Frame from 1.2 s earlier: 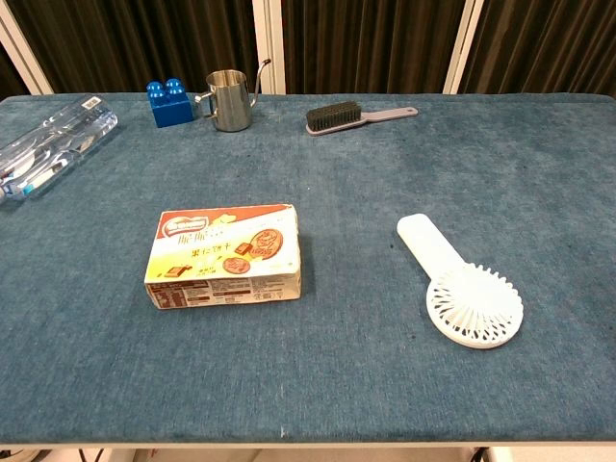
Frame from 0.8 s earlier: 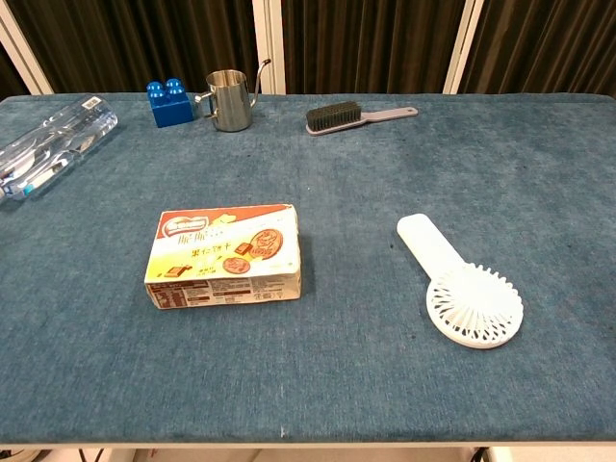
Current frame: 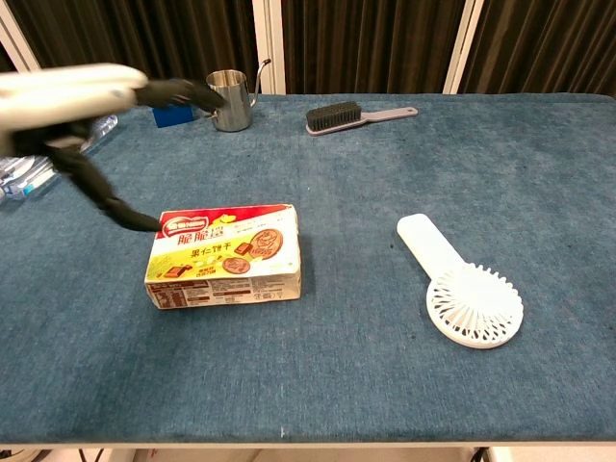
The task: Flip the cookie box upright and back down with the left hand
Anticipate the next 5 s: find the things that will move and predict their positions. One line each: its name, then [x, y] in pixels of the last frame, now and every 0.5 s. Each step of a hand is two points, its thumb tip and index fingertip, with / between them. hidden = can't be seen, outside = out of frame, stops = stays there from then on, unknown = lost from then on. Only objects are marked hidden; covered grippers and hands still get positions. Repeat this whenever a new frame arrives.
cookie box: [225, 255] [225, 255] [227, 254] [230, 252] [281, 203] [309, 128] [277, 161] [238, 164] [203, 156] stops
left robot hand: [160, 227]/[224, 103] [250, 289]/[294, 187] [266, 286]/[290, 192] [277, 288]/[292, 201] [329, 224]/[324, 133] [342, 120]/[324, 37] [306, 160]/[292, 83] [257, 168]/[258, 89] [208, 170]/[208, 79] [180, 174]/[195, 74] [191, 151]/[218, 49]

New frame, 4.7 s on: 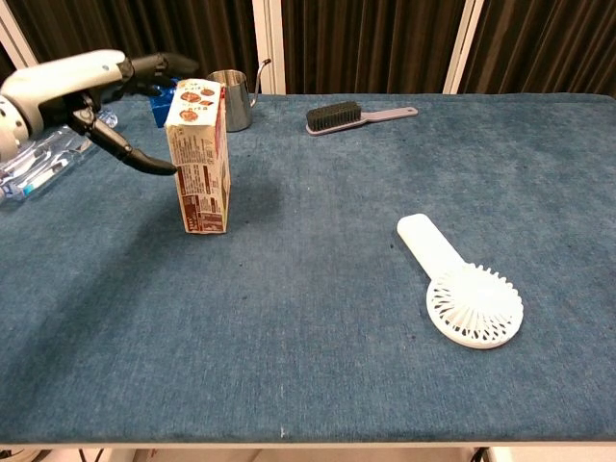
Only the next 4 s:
cookie box: [200, 157] [199, 157] [199, 157] [206, 153] [253, 128] [280, 163] [277, 190] [275, 201] [275, 201]
left robot hand: [176, 170]/[198, 66] [200, 139]/[231, 37] [210, 164]/[243, 76] [215, 160]/[236, 109] [254, 128]/[270, 73] [271, 172]/[287, 108] [252, 206]/[273, 122] [210, 201]/[232, 105] outside

